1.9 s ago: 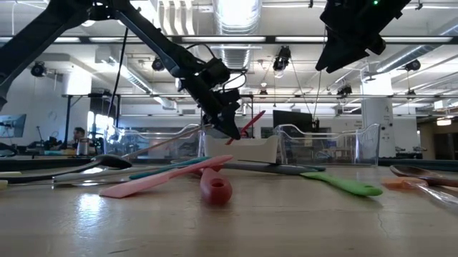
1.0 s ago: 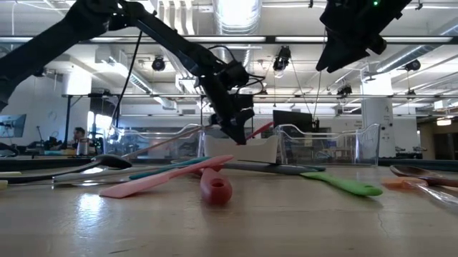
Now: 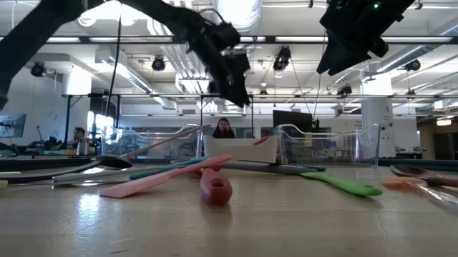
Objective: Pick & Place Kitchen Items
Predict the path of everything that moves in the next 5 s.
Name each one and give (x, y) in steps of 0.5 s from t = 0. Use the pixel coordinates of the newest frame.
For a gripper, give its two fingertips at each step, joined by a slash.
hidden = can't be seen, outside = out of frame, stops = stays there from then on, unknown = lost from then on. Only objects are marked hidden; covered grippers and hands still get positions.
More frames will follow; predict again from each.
slim dark gray spatula: (281, 168) (281, 168) (281, 168) (281, 168) (281, 168) (281, 168) (281, 168) (282, 167) (304, 117) (325, 104) (328, 122)
robot's left gripper: (242, 105)/(247, 102) (229, 52)/(231, 45) (198, 50)/(198, 41) (180, 43)/(179, 32) stops
robot's right gripper: (319, 72)/(329, 74) (319, 74)/(325, 75) (319, 83)/(314, 86) (317, 135)/(309, 135) (301, 146)/(290, 147) (303, 165)/(291, 165) (296, 170)/(289, 170) (297, 168)/(296, 168) (303, 114)/(303, 114) (320, 107)/(321, 107) (325, 127)/(325, 127)

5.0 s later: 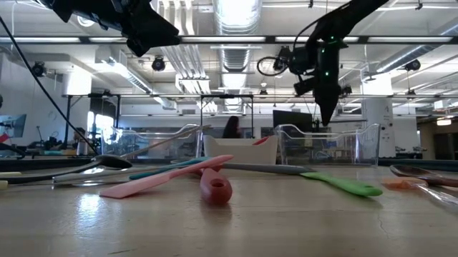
slim dark gray spatula: (328, 122) (329, 134) (330, 147) (331, 157) (332, 163) stops
long black spoon: (67, 171) (67, 171) (67, 171) (67, 171) (67, 171) (67, 171) (67, 171) (67, 171) (67, 171) (71, 171) (77, 168)
robot's left gripper: (179, 43)/(178, 34) (179, 43)/(178, 34) (179, 44)/(178, 35) (179, 44)/(178, 35) (179, 44)/(178, 35) (176, 48)/(176, 38) (147, 88)/(151, 82) (114, 117)/(126, 110) (83, 153)/(102, 150) (95, 170)/(114, 170) (109, 171)/(114, 172)
robot's right gripper: (325, 127)/(325, 127) (326, 143)/(326, 143) (326, 157)/(326, 156) (326, 162)/(326, 162) (325, 153)/(325, 152) (318, 103)/(319, 103) (328, 66)/(329, 68) (332, 83)/(333, 85) (331, 86)/(332, 88) (326, 83)/(328, 85) (326, 83)/(328, 85)

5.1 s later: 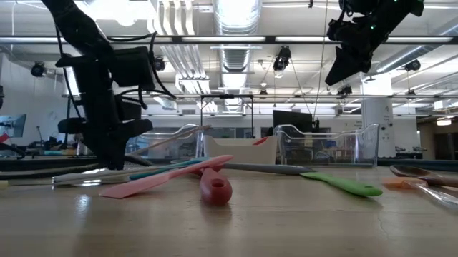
long black spoon: (79, 168) (97, 136) (138, 88) (165, 78) (172, 102) (172, 121) (168, 131) (167, 137) stops
robot's left gripper: (113, 168)/(118, 168) (145, 134)/(149, 132) (178, 67)/(180, 64) (191, 56)/(192, 56) (195, 92)/(197, 92) (197, 112)/(199, 112) (191, 121)/(192, 121) (189, 120)/(194, 121) (183, 89)/(189, 88) (170, 71)/(173, 63) (165, 106)/(174, 95)
robot's right gripper: (326, 83)/(328, 85) (326, 83)/(328, 85) (326, 83)/(328, 85) (326, 83)/(328, 85) (326, 83)/(328, 85) (326, 84)/(328, 85) (326, 84)/(328, 85) (326, 84)/(328, 85) (326, 84)/(328, 85) (323, 80)/(324, 82) (318, 75)/(320, 78)

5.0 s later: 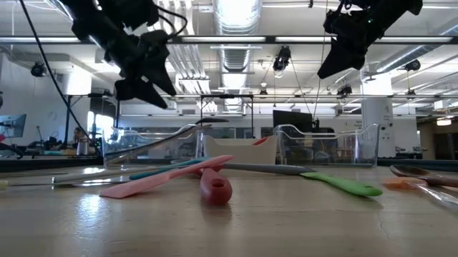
teal spatula: (176, 166) (176, 166) (176, 166) (176, 166) (175, 167) (179, 160) (191, 103) (201, 47) (216, 17) (242, 7) (230, 2)
robot's left gripper: (165, 106)/(174, 95) (160, 144)/(172, 133) (173, 162)/(185, 151) (179, 169)/(191, 158) (187, 171)/(196, 162) (191, 163)/(192, 161) (202, 106)/(202, 105) (207, 44)/(207, 44) (221, 11)/(221, 13) (242, 20)/(241, 22) outside
robot's right gripper: (318, 75)/(320, 78) (319, 76)/(320, 78) (319, 76)/(320, 78) (319, 76)/(320, 78) (319, 76)/(320, 78) (319, 76)/(320, 78) (319, 76)/(320, 78) (313, 68)/(315, 72) (292, 12)/(291, 21) (271, 13)/(269, 24) (246, 1)/(244, 10)

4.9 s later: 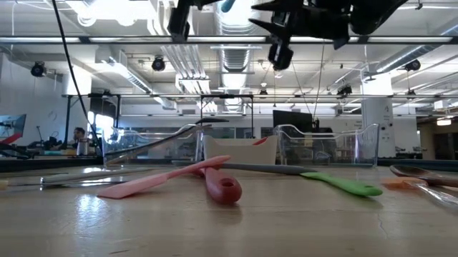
teal spatula: (230, 2) (227, 3) (225, 2) (224, 1) (223, 1) hidden hidden (266, 29) (252, 55) (239, 89) (239, 109)
robot's left gripper: outside outside outside outside outside outside outside outside (231, 12)/(231, 21) (212, 39)/(214, 42) (200, 35)/(204, 35)
robot's right gripper: (251, 6)/(249, 16) outside/(229, 2) outside/(238, 15) outside/(235, 12) outside/(231, 0) outside outside (234, 5)/(234, 6) (245, 55)/(246, 55) (243, 74)/(243, 74) (255, 85)/(256, 86)

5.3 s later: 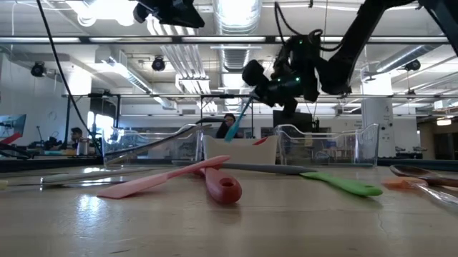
teal spatula: (239, 119) (237, 129) (238, 138) (240, 133) (247, 146) stops
robot's left gripper: (199, 26)/(203, 25) (192, 14)/(196, 13) (191, 13)/(195, 12) (192, 13)/(195, 12) (191, 13)/(195, 12) (178, 14)/(180, 11) (149, 63)/(151, 55) (145, 104)/(149, 97) (131, 138)/(136, 134) (136, 154)/(144, 149) (137, 175)/(147, 173)
robot's right gripper: (250, 97)/(250, 97) (245, 114)/(246, 114) (246, 122)/(248, 124) (249, 109)/(255, 111) (267, 85)/(275, 87) (298, 53)/(303, 56) (308, 45)/(313, 49) (306, 49)/(311, 53) (308, 51)/(312, 55) stops

